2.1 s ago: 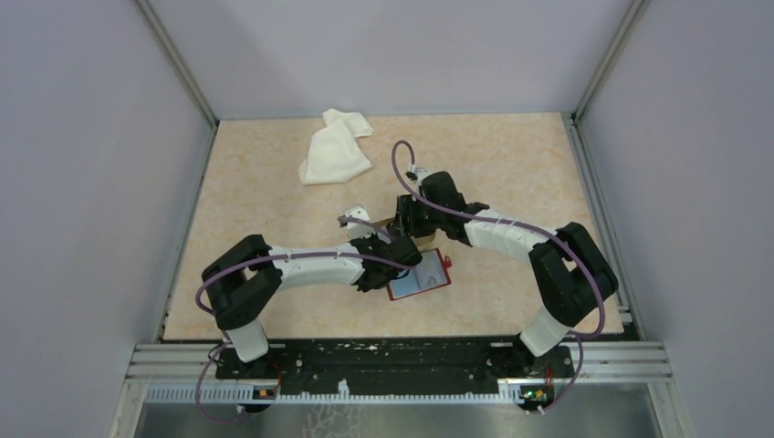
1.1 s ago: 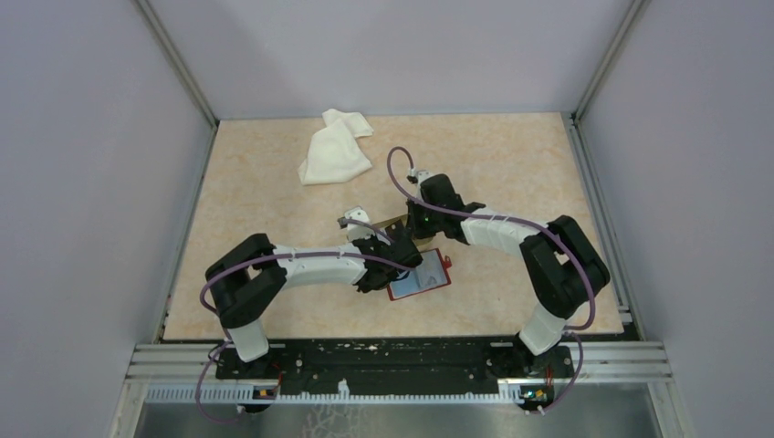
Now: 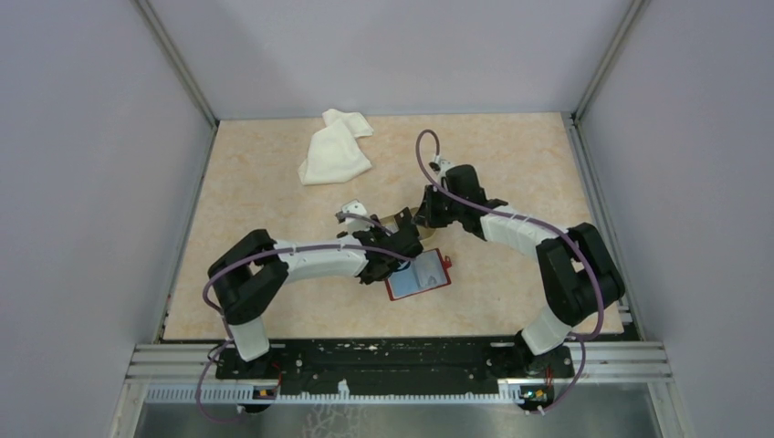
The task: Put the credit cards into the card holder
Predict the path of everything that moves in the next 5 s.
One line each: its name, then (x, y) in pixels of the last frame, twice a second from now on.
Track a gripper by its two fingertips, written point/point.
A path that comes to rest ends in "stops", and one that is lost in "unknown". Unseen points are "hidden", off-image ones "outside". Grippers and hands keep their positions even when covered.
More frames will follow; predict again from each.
robot's left gripper: (356, 245)/(373, 235) (362, 242)/(391, 235) (379, 231)/(393, 230) (387, 234)/(398, 229) (390, 233)/(401, 226) (396, 229)/(404, 222) (400, 226)/(403, 222) (401, 224)/(401, 224) stops
robot's right gripper: (414, 220)/(414, 220) (414, 217)/(414, 217) (412, 219)/(412, 219) (410, 217)/(410, 217) (409, 219)/(409, 219) (407, 219)/(407, 219) (408, 222)/(409, 222) (403, 226)/(414, 227) (401, 234)/(411, 231) (407, 232)/(408, 231) (405, 229)/(406, 229)

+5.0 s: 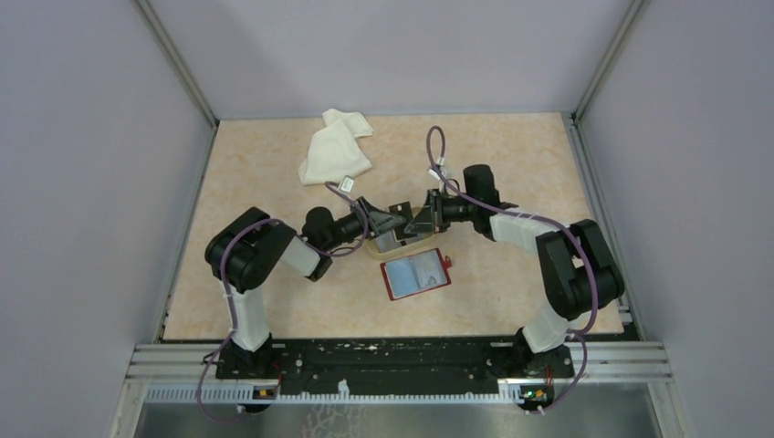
black credit card: (403, 219) (404, 221) (405, 223) (405, 221) (406, 218) (410, 221) (414, 220) (420, 217) (422, 215) (420, 221) (403, 241)
robot's left gripper: (404, 221)/(406, 219) (406, 222)/(406, 222) (409, 226)/(409, 226) (402, 224)/(403, 224) (400, 231)/(400, 231) (399, 231)/(399, 231) (397, 229)/(397, 229) (391, 230)/(391, 230) (391, 233)/(392, 233) (376, 217)/(388, 219) (359, 244)/(369, 261)
robot's right gripper: (405, 229)/(406, 229) (405, 231)/(411, 229) (407, 234)/(408, 234) (407, 230)/(407, 230) (406, 227)/(406, 227) (407, 230)/(409, 230) (411, 228)/(412, 228) (419, 223)/(420, 223) (419, 221)/(420, 221) (420, 226)/(420, 225) (403, 250)/(403, 249)

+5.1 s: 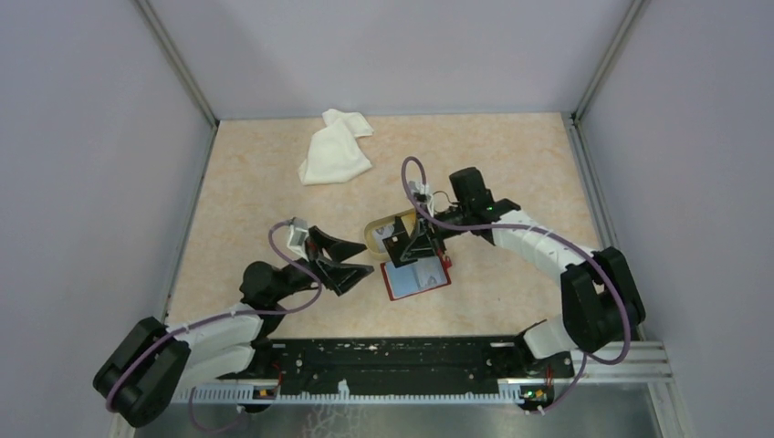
black credit card: (398, 247) (395, 261) (388, 284) (387, 287) (392, 296) (389, 293) (396, 293) (402, 292) (404, 287) stops
robot's left gripper: (366, 247)/(373, 267) (386, 255)/(386, 256) (377, 276)/(377, 276) (378, 278)/(378, 278) (380, 288)/(380, 288) (380, 284)/(380, 284) (386, 279)/(386, 279) (392, 283)/(392, 283) (394, 278)/(394, 278) stops
robot's right gripper: (399, 258)/(399, 257) (395, 270)/(395, 270) (410, 264)/(409, 239) (442, 284)/(437, 260) (441, 274)/(442, 250) (440, 273)/(441, 253) (435, 281)/(434, 258) (443, 274)/(443, 250) (446, 280)/(446, 261) (447, 287)/(446, 268) (447, 287)/(446, 269)

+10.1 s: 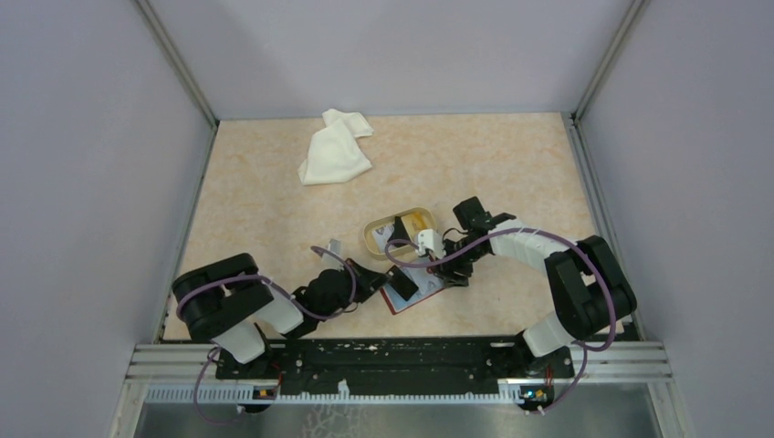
robot's left gripper: (390, 276)/(390, 276) (392, 276)/(392, 276) (398, 279)/(398, 279) (401, 280)/(401, 280) stops
robot's right gripper: (444, 286)/(443, 269) (444, 286)/(443, 269) (444, 286)/(443, 269) (443, 287)/(442, 270) (441, 287)/(439, 270) (439, 280)/(437, 259) (415, 291)/(414, 288) (401, 304)/(401, 304) (403, 295)/(403, 294) (411, 286)/(411, 285) (421, 277)/(421, 276)

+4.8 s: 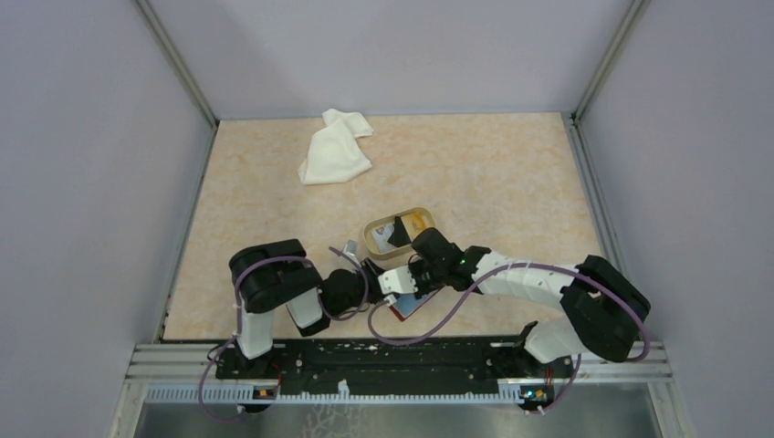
robot's left gripper: (404, 282)/(408, 279) (390, 268)/(400, 271) (366, 237)/(391, 252) (382, 224)/(395, 226) (384, 224)/(399, 224) (394, 231)/(402, 231) (401, 231)/(401, 231) (397, 228)/(400, 228) (361, 227)/(378, 232) (332, 235)/(355, 242) (333, 241)/(354, 246)
robot's right gripper: (417, 276)/(417, 275) (425, 265)/(426, 239) (392, 221)/(399, 200) (412, 218)/(423, 207) (414, 217)/(425, 206) (414, 216)/(425, 206) (414, 217)/(425, 206) (413, 218)/(422, 209) (405, 224)/(418, 214) (400, 234)/(423, 218) (397, 236)/(418, 225)

